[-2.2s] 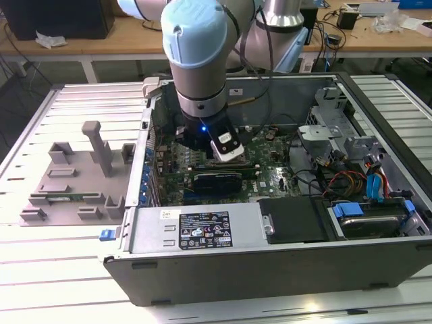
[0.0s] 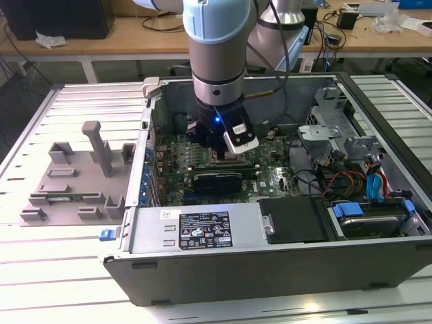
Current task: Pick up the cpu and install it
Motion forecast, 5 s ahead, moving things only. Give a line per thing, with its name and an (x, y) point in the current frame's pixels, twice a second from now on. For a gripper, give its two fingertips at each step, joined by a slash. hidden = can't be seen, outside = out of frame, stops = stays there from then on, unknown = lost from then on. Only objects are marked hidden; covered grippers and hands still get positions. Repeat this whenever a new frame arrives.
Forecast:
gripper: (222, 157)/(221, 157) (221, 159)/(220, 159) (219, 158)/(219, 158) (219, 158)/(218, 158) (219, 159)/(218, 159) (218, 160)/(218, 160) (218, 162)/(217, 162) (215, 161)/(215, 161) (215, 162)/(215, 162) (215, 163)/(214, 163) (211, 163)/(211, 163)

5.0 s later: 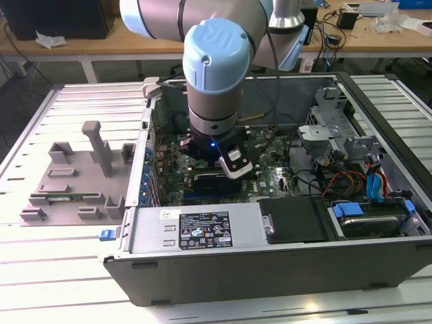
gripper: (211, 163)/(211, 163) (210, 164)/(210, 164) (208, 163)/(208, 163) (208, 163)/(207, 163) (208, 163)/(207, 163) (208, 157)/(207, 157) (208, 154)/(208, 154) (210, 157)/(210, 157) (218, 157)/(217, 157) (221, 154)/(220, 154) (223, 149)/(223, 149)

